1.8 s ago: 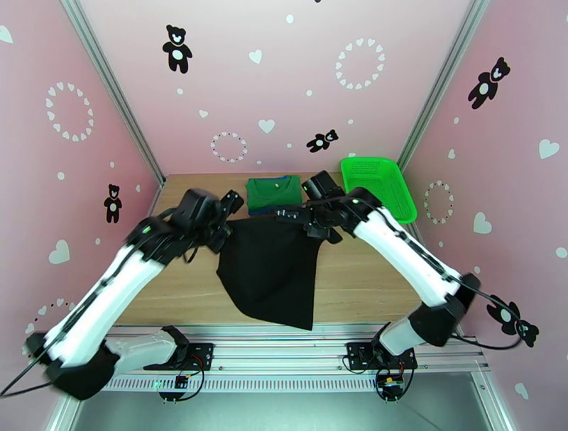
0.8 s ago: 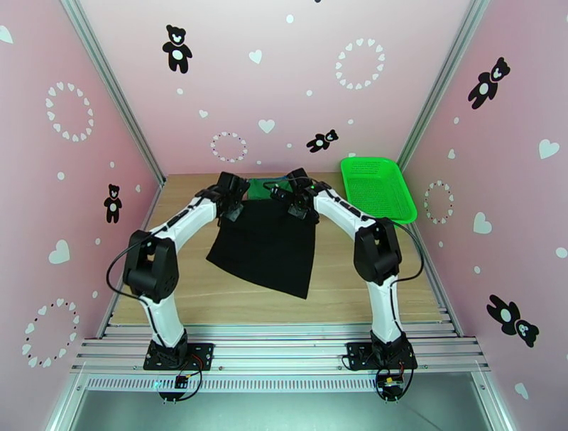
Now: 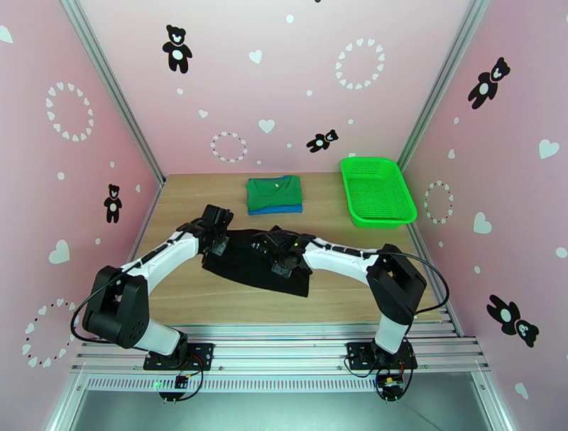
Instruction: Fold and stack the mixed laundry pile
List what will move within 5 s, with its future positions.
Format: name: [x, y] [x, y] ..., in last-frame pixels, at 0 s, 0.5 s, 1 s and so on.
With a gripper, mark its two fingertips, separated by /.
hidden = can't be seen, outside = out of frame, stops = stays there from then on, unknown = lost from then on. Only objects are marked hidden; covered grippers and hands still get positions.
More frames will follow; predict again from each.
left gripper: [210, 250]/[214, 251] [201, 258]/[209, 257] [203, 250]/[215, 249] [192, 242]/[208, 241] [185, 240]/[202, 239] [184, 243]/[200, 242] [189, 247]/[202, 245] [201, 255]/[209, 251] [213, 264]/[216, 257] [216, 261]/[219, 257] [218, 255]/[221, 253]
right gripper: [289, 268]/[286, 267] [295, 279]/[291, 277] [304, 277]/[301, 269] [294, 281]/[290, 273] [287, 284]/[283, 276] [284, 284]/[281, 279] [286, 283]/[284, 280] [294, 283]/[292, 279] [303, 283]/[299, 278] [312, 273]/[309, 264] [314, 263]/[313, 253]

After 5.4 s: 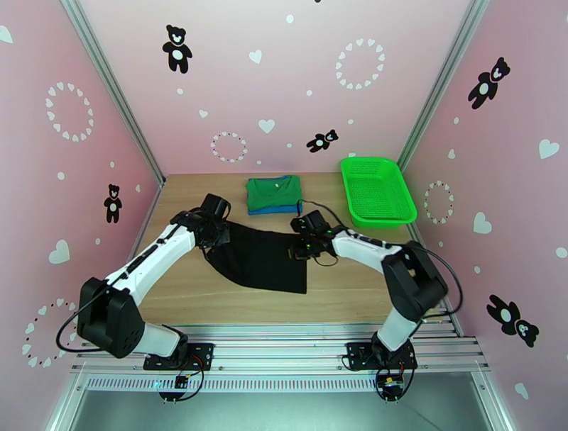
black garment: [260, 258] [270, 261] [278, 263] [280, 263] [280, 263] [280, 262] [279, 259] [279, 257] [279, 256] [279, 254] [271, 249]
left gripper: [218, 241]/[221, 239] [252, 241]/[255, 240] [287, 247]/[290, 246] [300, 252]/[303, 247] [282, 231]/[285, 224] [268, 227]/[270, 220] [264, 239]/[265, 232] [259, 252]/[260, 244] [266, 258]/[267, 252] [269, 255]/[270, 252] [261, 252]/[261, 249]
right gripper: [294, 255]/[295, 249] [297, 257]/[297, 252] [311, 264]/[311, 258] [318, 269]/[319, 263] [299, 283]/[299, 275] [288, 284]/[287, 275] [293, 273]/[293, 264] [298, 262]/[298, 254] [297, 260]/[297, 254] [294, 257]/[294, 254] [291, 248]/[291, 245]

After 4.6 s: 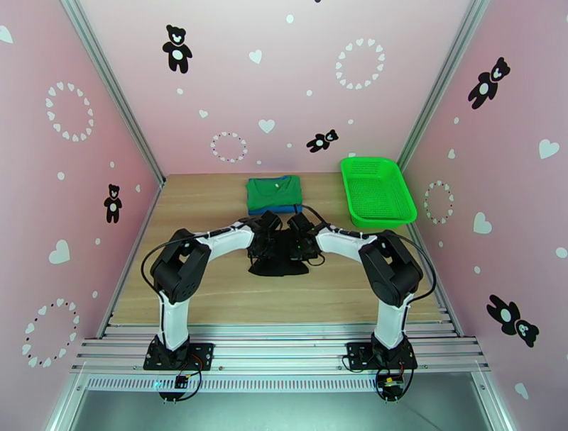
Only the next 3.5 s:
black garment: [279, 254] [269, 248] [270, 200] [273, 183] stops
left gripper: [270, 255]/[271, 252] [258, 251]/[259, 248] [254, 204]/[255, 201] [260, 189]/[261, 185] [261, 189]/[262, 183] [218, 204]/[227, 200] [179, 232]/[196, 230] [180, 248]/[197, 247]
right gripper: [294, 256]/[294, 254] [290, 246]/[290, 243] [290, 201]/[290, 199] [293, 187]/[293, 184] [298, 188]/[298, 182] [325, 213]/[332, 209] [351, 246]/[367, 245] [354, 256]/[369, 255]

